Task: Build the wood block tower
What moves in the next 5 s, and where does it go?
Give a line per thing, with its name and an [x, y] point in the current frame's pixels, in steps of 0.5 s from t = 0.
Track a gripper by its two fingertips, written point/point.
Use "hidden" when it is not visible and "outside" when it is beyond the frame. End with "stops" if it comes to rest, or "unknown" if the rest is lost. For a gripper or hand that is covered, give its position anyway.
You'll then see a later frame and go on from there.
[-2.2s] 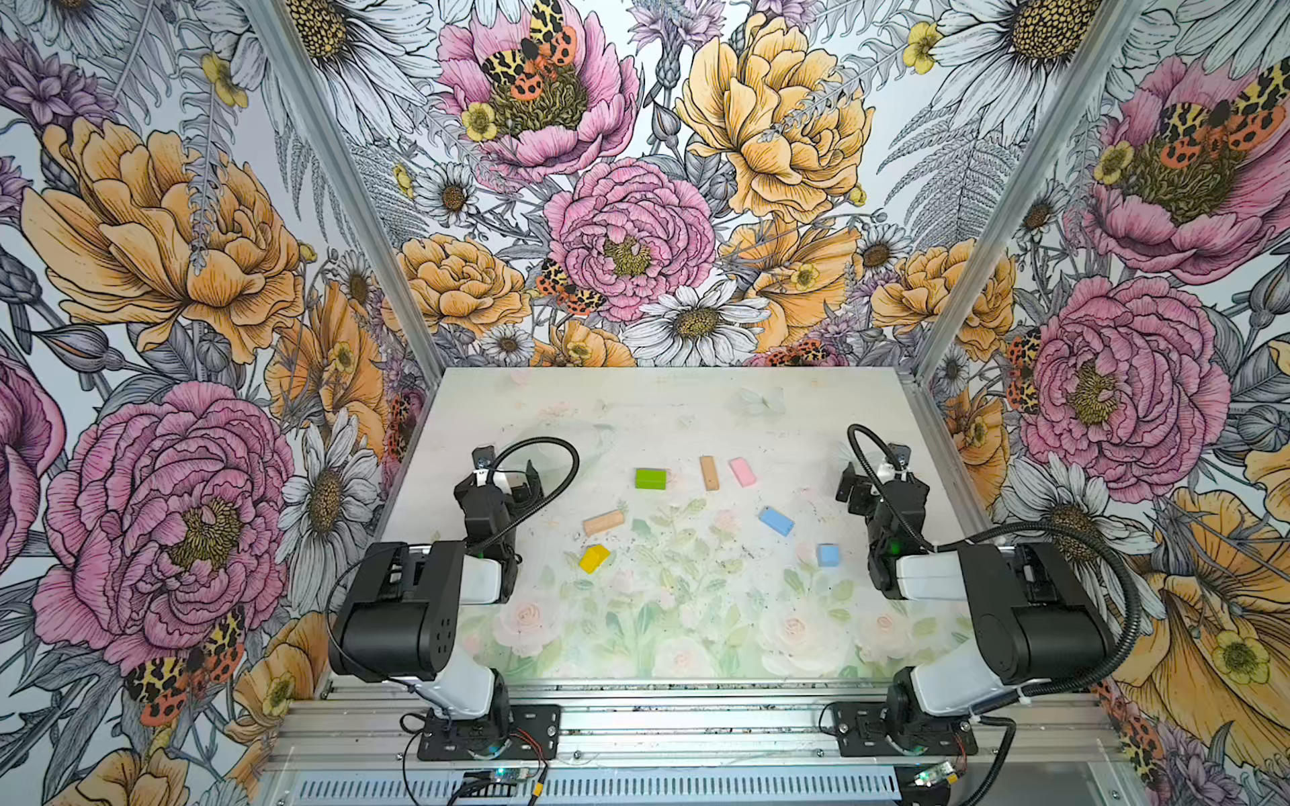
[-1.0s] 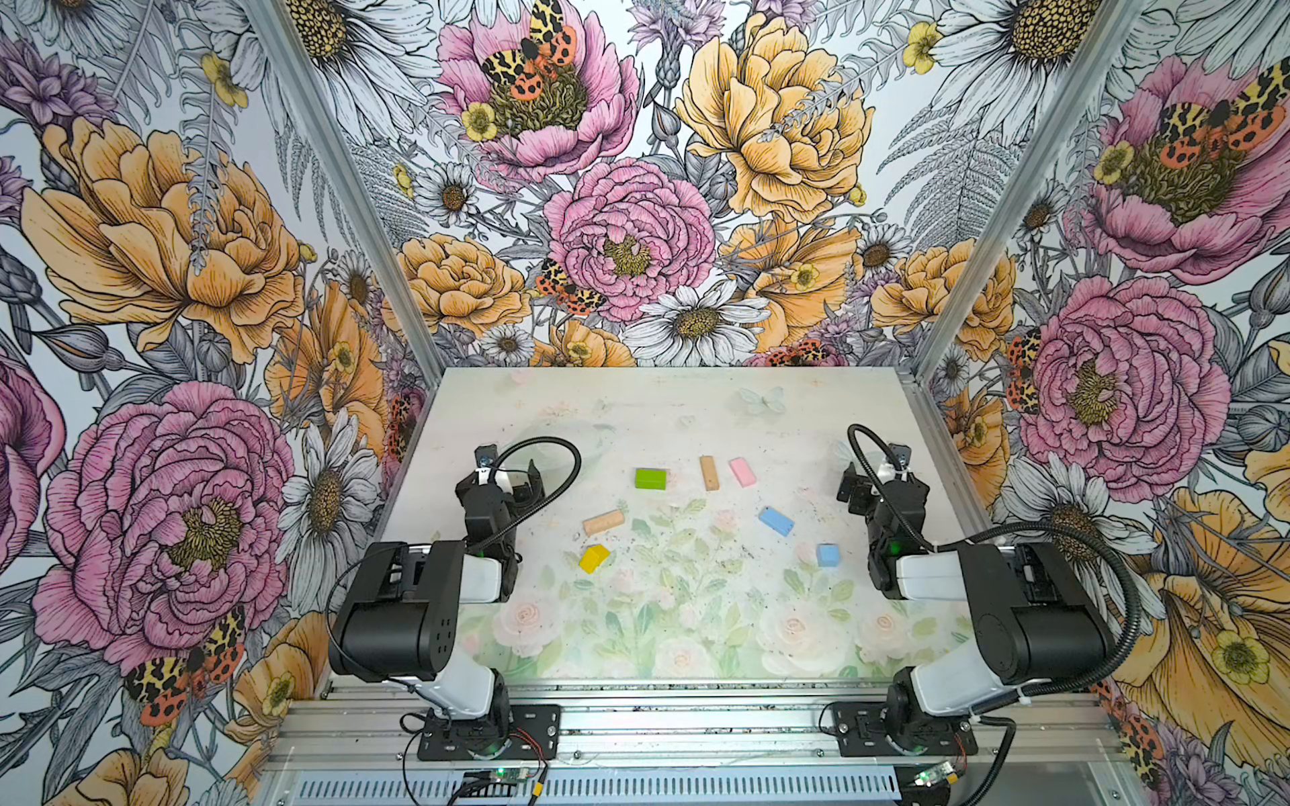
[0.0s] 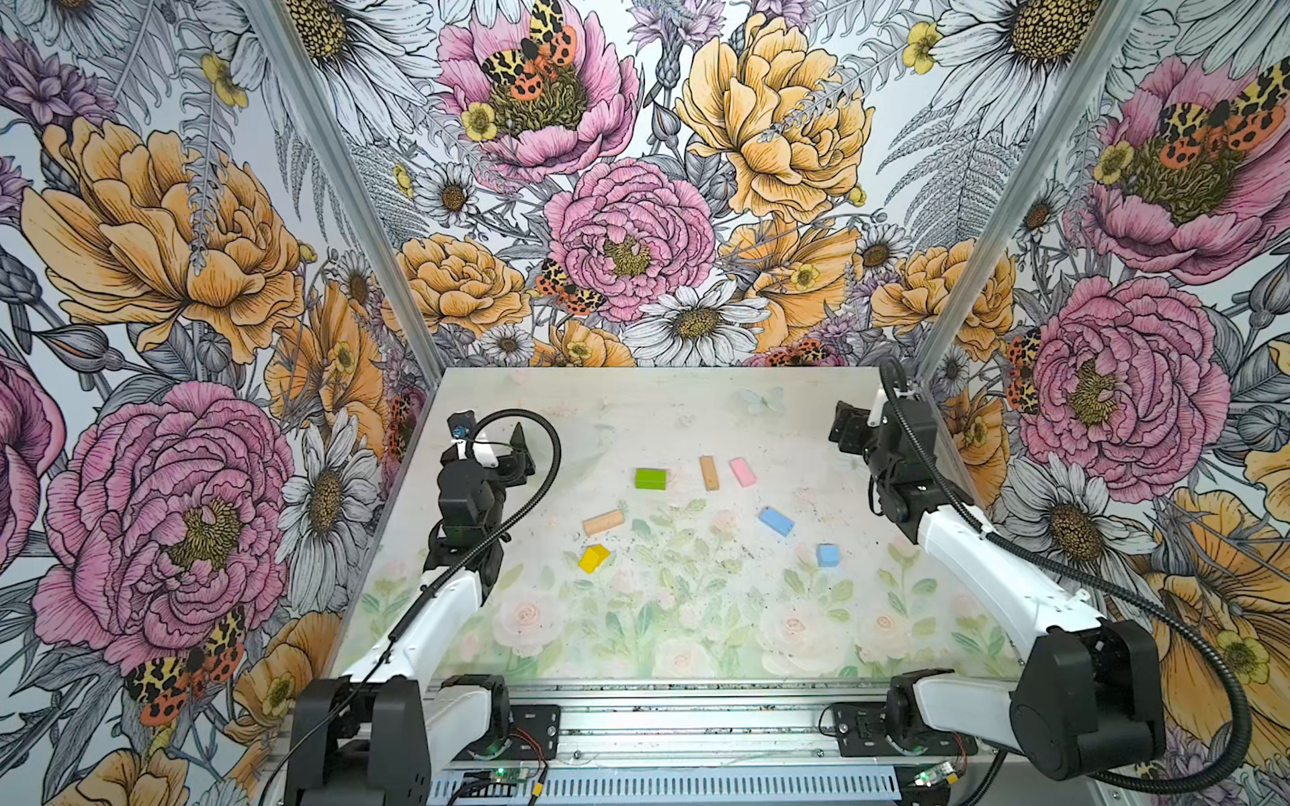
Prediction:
plain wooden block: [709, 474] [709, 474] [709, 474] [709, 474] [709, 474] [709, 474] [709, 474] [709, 474] [711, 487] [710, 513] [704, 525]
left gripper: [476, 429]/[520, 423] [500, 433]/[544, 429] [500, 435]/[544, 431] [501, 435]/[545, 431] [502, 435]/[546, 431] [504, 435]/[548, 431] [504, 435]/[548, 431] [504, 435]/[548, 431] [505, 436]/[549, 432] [509, 437]/[554, 434] [530, 433]/[573, 432]
right gripper: [838, 403]/[879, 405] [701, 437]/[734, 435] [687, 463]/[724, 459] [691, 470]/[726, 466] [693, 474]/[726, 469] [695, 474]/[726, 469] [698, 475]/[722, 471] [699, 476]/[720, 472] [701, 490]/[721, 483] [701, 517]/[720, 506] [702, 525]/[722, 513]

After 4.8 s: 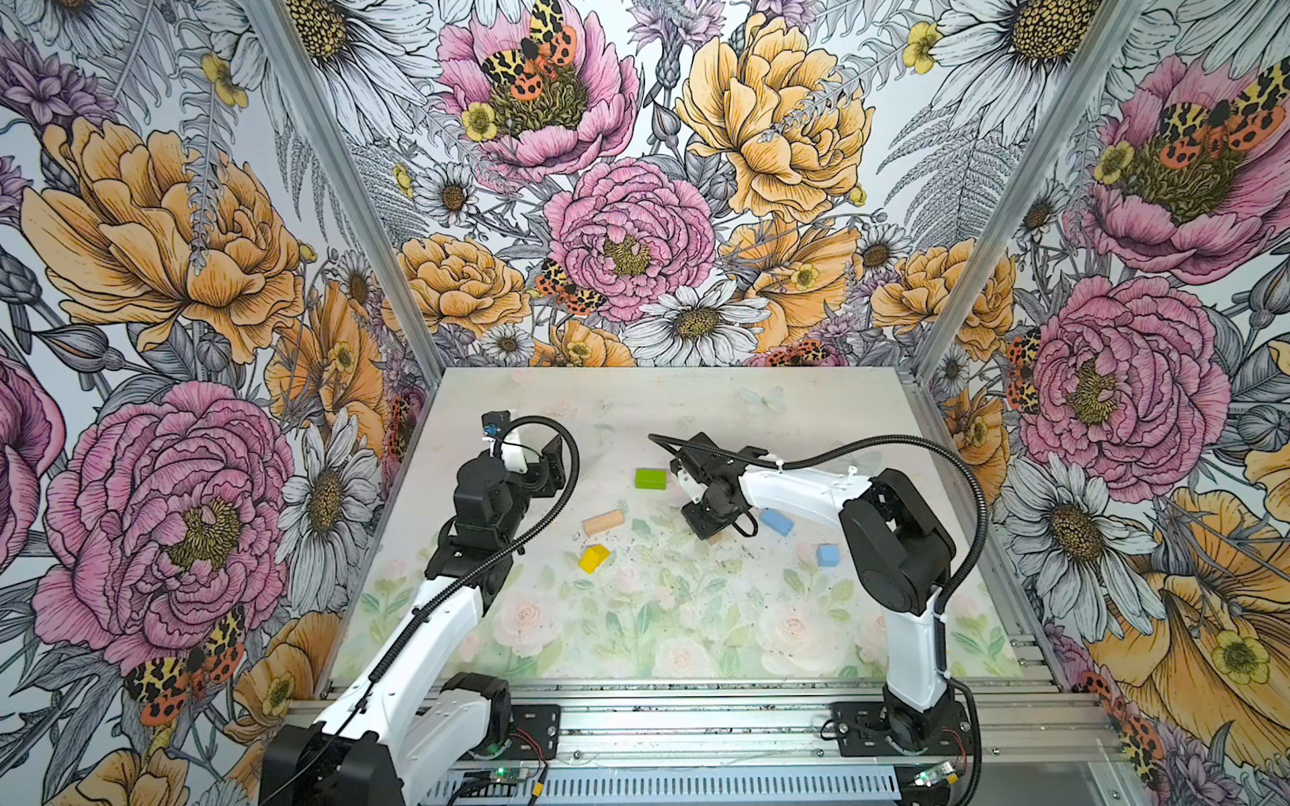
left gripper: [514, 437]/[558, 435] [554, 427]/[594, 428] [627, 442]/[653, 449] [680, 472]/[693, 481] [695, 497]/[703, 503] [698, 506]/[703, 510] [696, 506]/[700, 510] stops
right gripper: [697, 530]/[716, 518] [709, 518]/[731, 506] [728, 543]/[740, 530] [728, 560]/[733, 548] [722, 556]/[726, 547] [720, 551]/[724, 543] [718, 545]/[722, 539] [720, 536]/[724, 530] [722, 524]/[726, 518] stops

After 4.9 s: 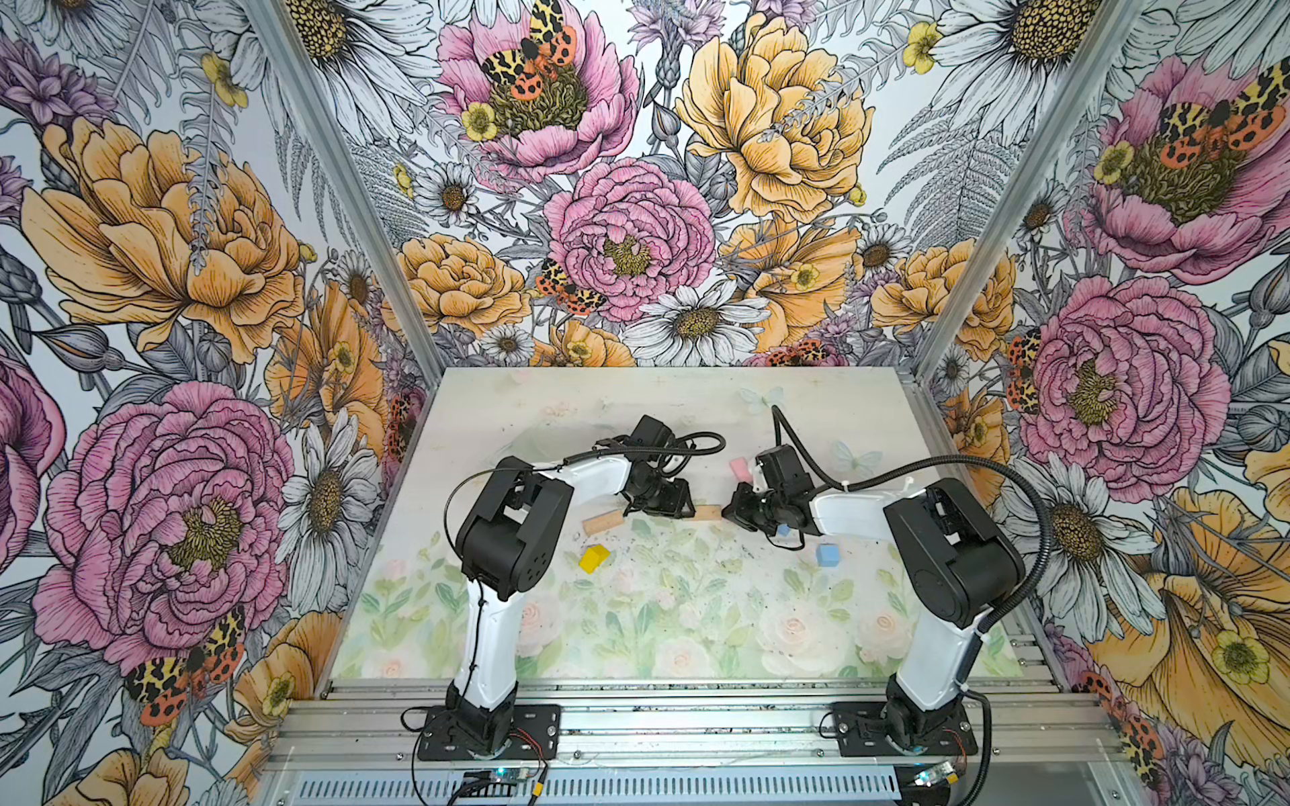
left gripper: [689, 510]/[693, 514] [689, 510]/[693, 514] [689, 510]/[693, 514] [688, 510]/[692, 514] [685, 509]/[689, 513] [645, 464]/[652, 475] [556, 455]/[578, 462] [528, 461]/[556, 467] stops
right gripper: [722, 516]/[724, 510] [722, 516]/[724, 510] [720, 517]/[722, 511] [720, 519]/[722, 513] [724, 520]/[726, 514] [713, 492]/[718, 482] [632, 511]/[628, 493] [599, 534]/[587, 510] [603, 536]/[591, 510] stops

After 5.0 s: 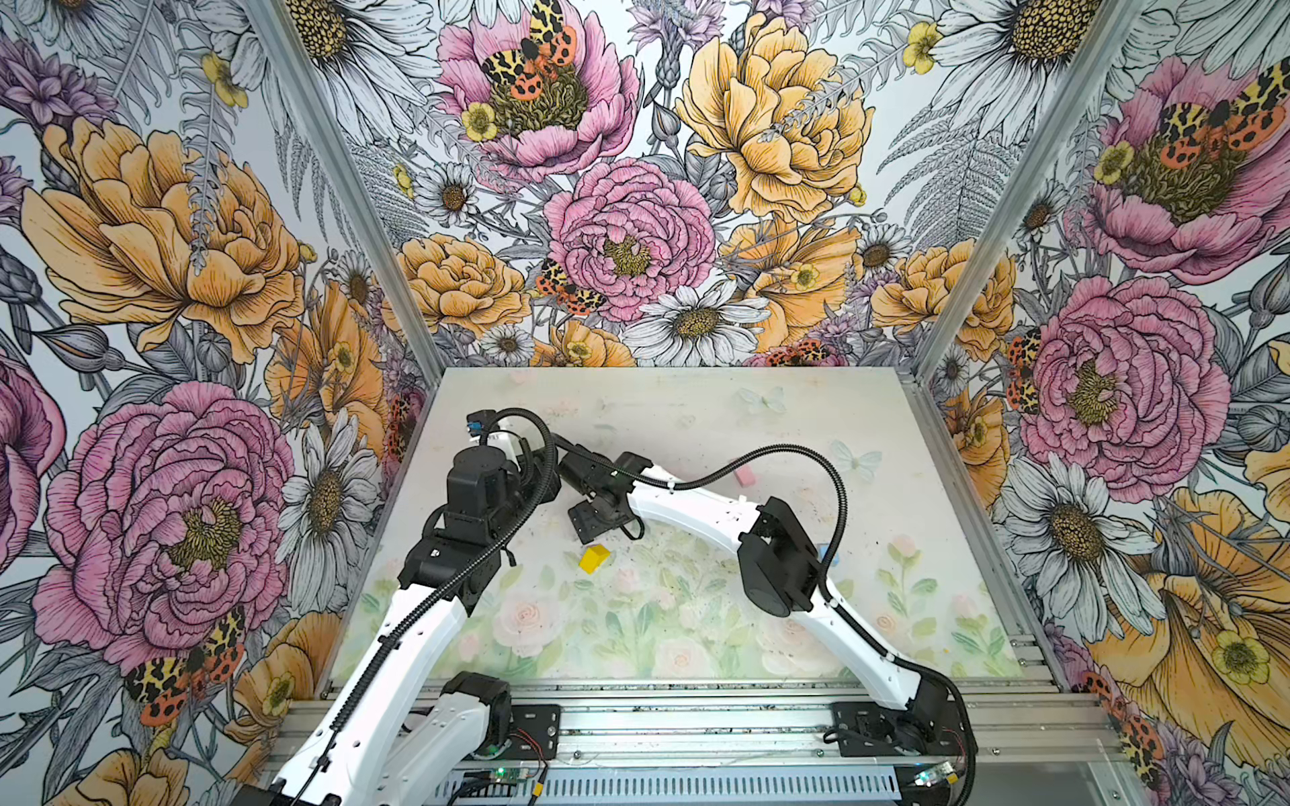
right gripper: [607, 530]/[599, 514] [607, 530]/[599, 514] [633, 539]/[627, 522] [661, 548]/[657, 531] [679, 550]/[677, 532] [683, 539]/[682, 521] [688, 528]/[687, 510] [689, 524]/[689, 506] [691, 520]/[691, 502] [692, 514]/[692, 496] [694, 509]/[694, 491]

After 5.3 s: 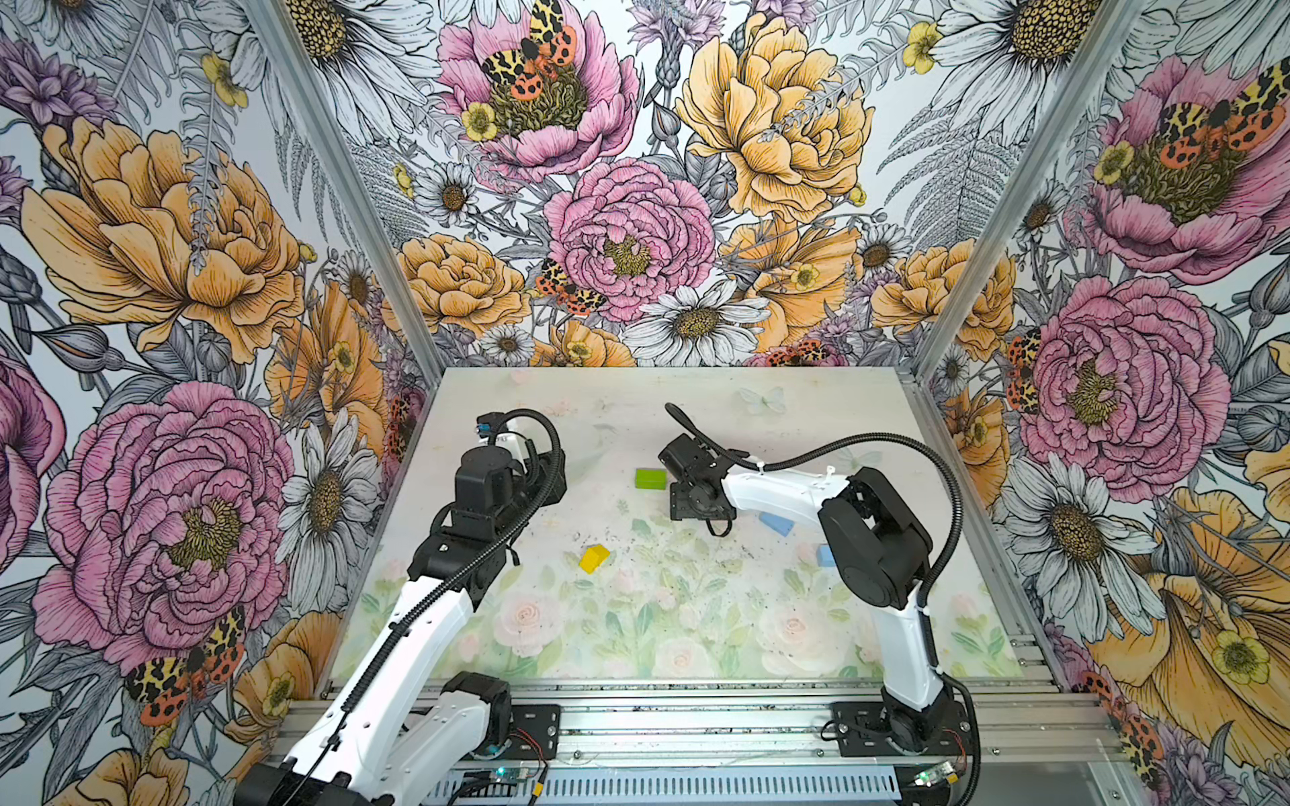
left gripper: [538, 461]/[566, 467] [538, 461]/[566, 467] [538, 461]/[566, 467] [548, 461]/[575, 467] [564, 461]/[591, 467] [608, 458]/[630, 465] [630, 459]/[649, 469] [638, 452]/[656, 462] [632, 438]/[651, 447] [621, 433]/[642, 439] [618, 433]/[640, 439]
right gripper: [695, 508]/[695, 490] [695, 511]/[695, 489] [693, 514]/[693, 488] [707, 505]/[708, 479] [730, 490]/[734, 463] [759, 504]/[765, 477] [776, 509]/[784, 482] [777, 514]/[786, 489] [765, 519]/[776, 495] [753, 522]/[768, 499] [752, 521]/[769, 500]

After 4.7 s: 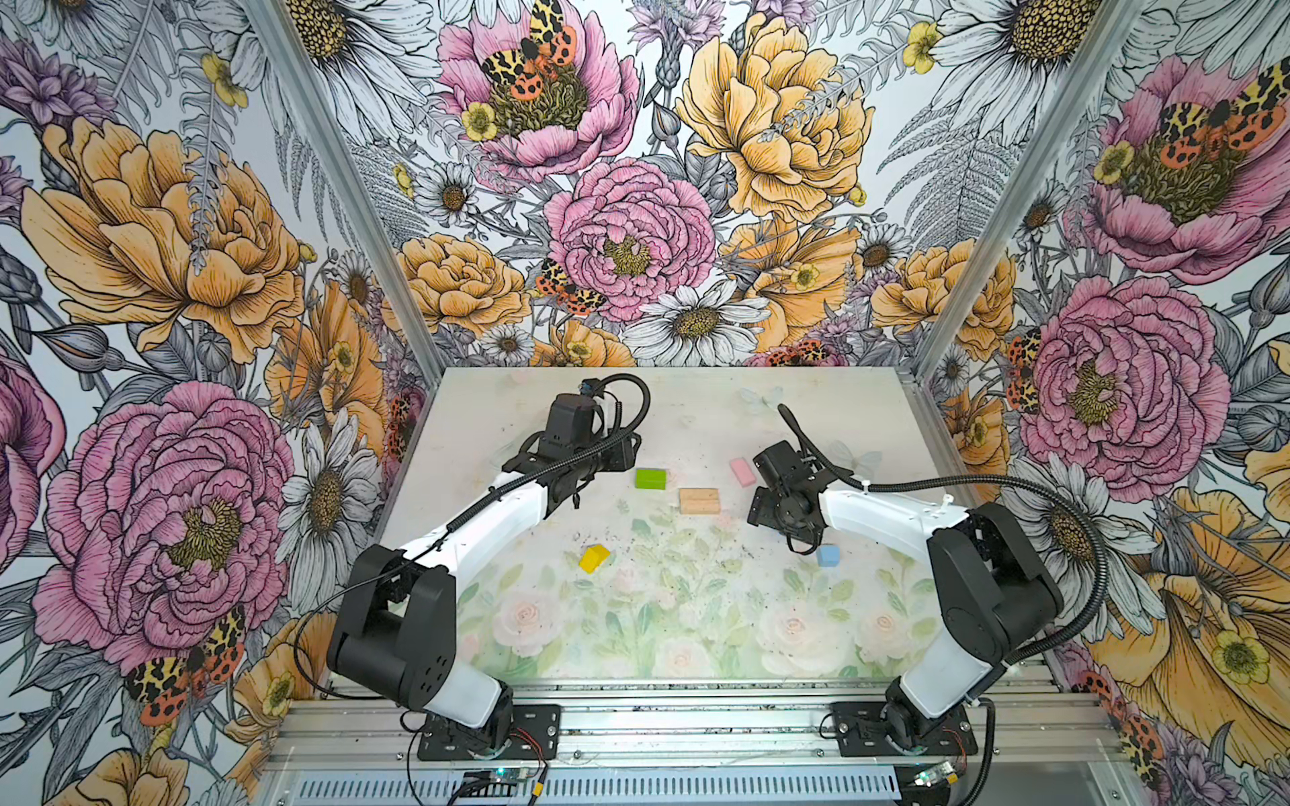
long blue block: hidden hidden hidden [776, 520] [776, 520] [776, 520] [776, 520] [776, 520] [772, 522] [751, 518] [719, 504]
right gripper: [752, 522]/[768, 500] [752, 520]/[770, 500] [752, 518]/[770, 498] [753, 511]/[776, 498] [758, 511]/[786, 501] [761, 524]/[788, 510] [764, 530]/[786, 514] [766, 526]/[786, 516] [762, 524]/[782, 520] [741, 520]/[761, 516] [709, 505]/[729, 502]

